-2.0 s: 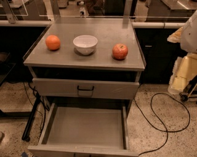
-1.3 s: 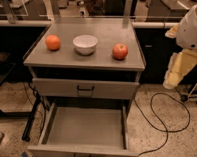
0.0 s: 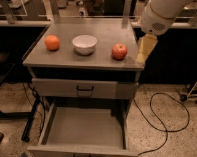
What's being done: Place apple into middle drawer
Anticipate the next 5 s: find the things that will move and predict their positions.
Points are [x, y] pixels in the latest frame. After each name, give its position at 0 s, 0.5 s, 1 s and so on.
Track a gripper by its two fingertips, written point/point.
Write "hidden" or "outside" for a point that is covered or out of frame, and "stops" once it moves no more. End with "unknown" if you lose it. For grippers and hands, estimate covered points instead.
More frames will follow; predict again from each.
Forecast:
red apple: [120, 52] [120, 52] [120, 52] [120, 52] [120, 52] [120, 52] [120, 52] [120, 52] [120, 50] [120, 50] [123, 49]
robot gripper with yellow fingers: [139, 64]/[138, 23] [132, 61]/[131, 24] [126, 58]/[126, 27] [124, 57]/[124, 29] [124, 57]/[123, 29] [123, 58]/[123, 32] [121, 60]/[121, 36] [120, 60]/[120, 39] [120, 57]/[120, 44] [120, 57]/[120, 44] [123, 56]/[123, 42]

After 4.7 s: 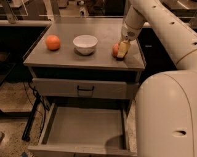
red apple: [120, 50] [125, 48] [129, 51] [131, 64] [130, 75] [128, 84] [127, 89] [125, 93] [121, 105] [118, 109] [115, 116]
robot gripper with yellow fingers: [120, 57]/[120, 44] [125, 56]/[125, 41] [129, 59]/[128, 44] [131, 73]/[130, 56] [130, 85]/[129, 67] [127, 94]/[127, 76] [125, 99]/[125, 81] [123, 103]/[124, 86] [119, 114]/[120, 98] [115, 117]/[117, 102] [112, 124]/[114, 110]

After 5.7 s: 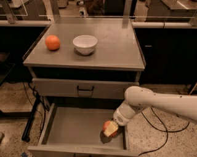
red apple: [110, 129] [108, 131] [106, 133] [104, 132] [103, 132] [99, 135] [96, 137] [95, 137] [94, 136] stops
robot gripper with yellow fingers: [106, 135]/[109, 122] [104, 137]/[107, 124] [102, 139]/[105, 127] [99, 138]/[102, 126] [98, 137]/[101, 126] [95, 141]/[98, 129] [91, 141]/[94, 131] [90, 141]/[93, 130] [89, 139]/[92, 129] stops

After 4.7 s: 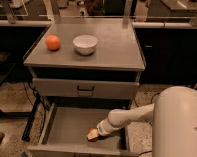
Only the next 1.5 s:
red apple: [93, 135] [93, 135] [91, 134] [89, 134]
robot gripper with yellow fingers: [88, 138]/[91, 129] [88, 138]/[91, 129] [86, 139]/[90, 128] [83, 140]/[89, 128]

